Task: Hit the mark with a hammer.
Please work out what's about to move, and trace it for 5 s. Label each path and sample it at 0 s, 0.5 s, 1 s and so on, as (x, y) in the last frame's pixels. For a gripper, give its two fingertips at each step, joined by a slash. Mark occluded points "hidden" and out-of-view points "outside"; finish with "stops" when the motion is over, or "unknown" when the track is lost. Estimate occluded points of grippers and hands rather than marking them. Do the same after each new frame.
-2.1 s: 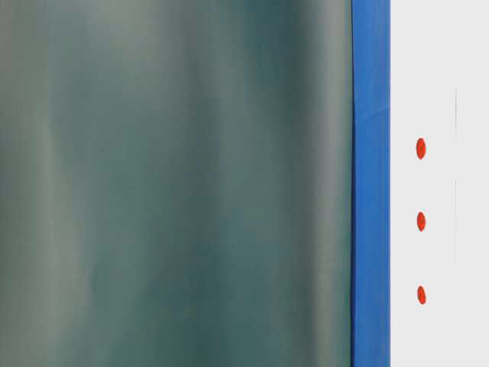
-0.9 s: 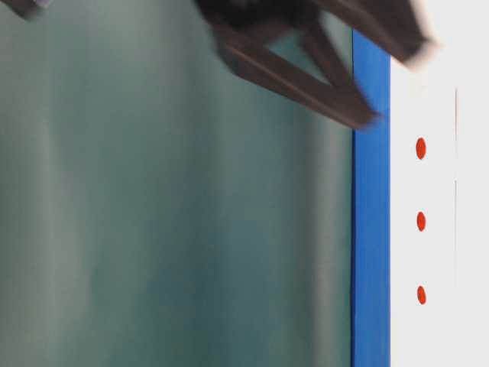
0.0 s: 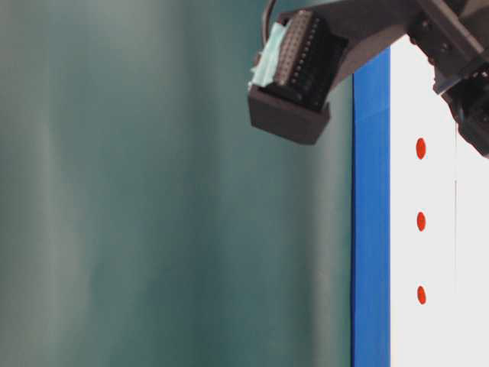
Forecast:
wooden mallet: hidden hidden (414, 291) (364, 287) (325, 271) (290, 261) (223, 265) (191, 266) stops
right gripper: outside outside (446, 232)/(426, 231) (393, 236)/(378, 233) (346, 230)/(336, 228) (307, 226)/(290, 225) (243, 233)/(210, 233) (212, 240)/(178, 242) stops

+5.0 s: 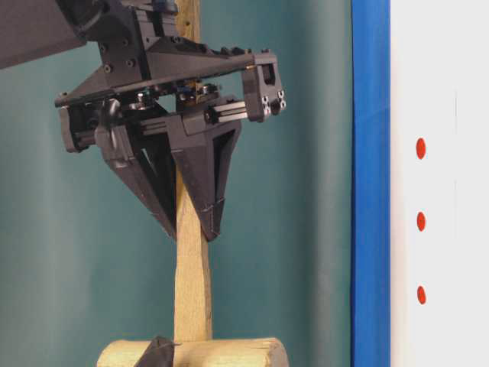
wooden mallet: (193, 265) (193, 266) (200, 266) (231, 268) (234, 268) (234, 269) (233, 270) (235, 269) (248, 262) (259, 251) (247, 236)
right gripper: (213, 238)/(180, 240) (215, 238)/(182, 241) (248, 231)/(179, 237) (254, 208)/(199, 221) (267, 205)/(221, 214) (279, 213)/(253, 219) (285, 220)/(272, 224) (285, 219)/(273, 223) (294, 202)/(283, 206) (306, 165)/(295, 170) (292, 159)/(282, 163)
left gripper: (166, 339)/(170, 348) (173, 335)/(176, 345) (177, 336)/(180, 345) (221, 347)/(211, 328) (224, 349)/(212, 329) (223, 350)/(211, 329) (220, 353)/(207, 331) (217, 356)/(204, 333) outside outside outside

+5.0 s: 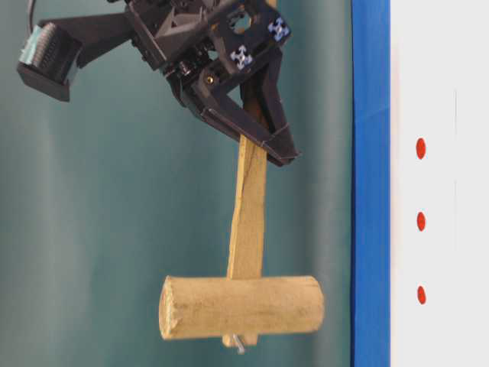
wooden mallet: (247, 236) (278, 236) (364, 233) (250, 199) (241, 173) (337, 157) (242, 138) (331, 119) (332, 116) (269, 143) (259, 228)
right gripper: (291, 159)/(281, 163) (315, 158)/(305, 161) (414, 147)/(405, 151) (302, 114)/(292, 119) (298, 86)/(289, 90) (404, 65)/(395, 70) (299, 42)/(290, 47) (370, 9)/(362, 14) (379, 5)/(370, 10) (324, 38)/(314, 44) (311, 136)/(302, 142)

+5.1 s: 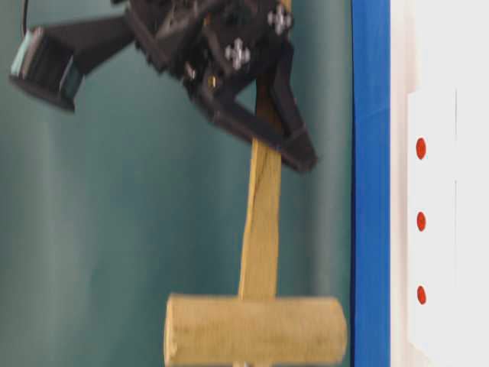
wooden mallet: (261, 252) (259, 256) (259, 256) (260, 257) (263, 258) (271, 257) (276, 256) (277, 255) (279, 254) (259, 252) (251, 251)
right gripper: (313, 164)/(303, 169) (313, 184)/(303, 190) (314, 184)/(304, 190) (314, 183)/(304, 190) (317, 183)/(306, 189) (322, 181)/(303, 183) (321, 176)/(294, 176) (316, 169)/(284, 172) (312, 163)/(274, 167) (339, 177)/(306, 181) (337, 178)/(321, 183)
left gripper: outside outside outside (278, 323)/(268, 335) (285, 314)/(275, 326) (289, 314)/(279, 325) (280, 309)/(283, 322) (264, 301)/(288, 315) (248, 293)/(293, 309) (228, 285)/(276, 300) (219, 281)/(269, 296)

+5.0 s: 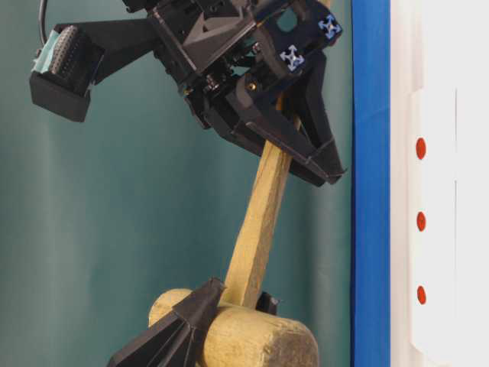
wooden mallet: (251, 251) (254, 256) (249, 226) (255, 225) (324, 244) (413, 263) hidden hidden hidden hidden hidden
right gripper: (337, 178)/(321, 183) (333, 175)/(318, 180) (324, 122)/(310, 128) (330, 118)/(317, 123) (419, 118)/(400, 127) (487, 127)/(486, 136) outside outside outside outside outside
left gripper: (219, 281)/(269, 296) (206, 282)/(280, 301) outside outside (246, 356)/(302, 365) (249, 359)/(303, 365) (255, 362)/(308, 365) (260, 364)/(313, 365) (261, 364)/(313, 365) (257, 365)/(310, 365) outside

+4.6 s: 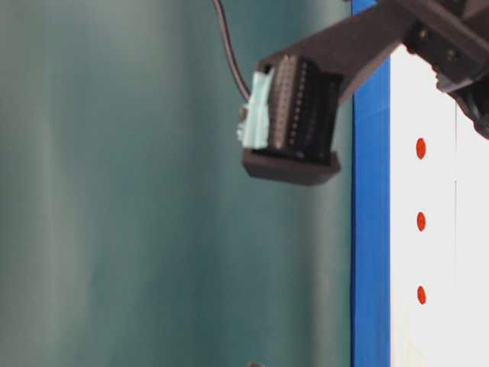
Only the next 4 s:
right gripper: outside outside (398, 112)/(353, 136) (316, 117)/(292, 122) (258, 34)/(245, 52) outside outside outside outside

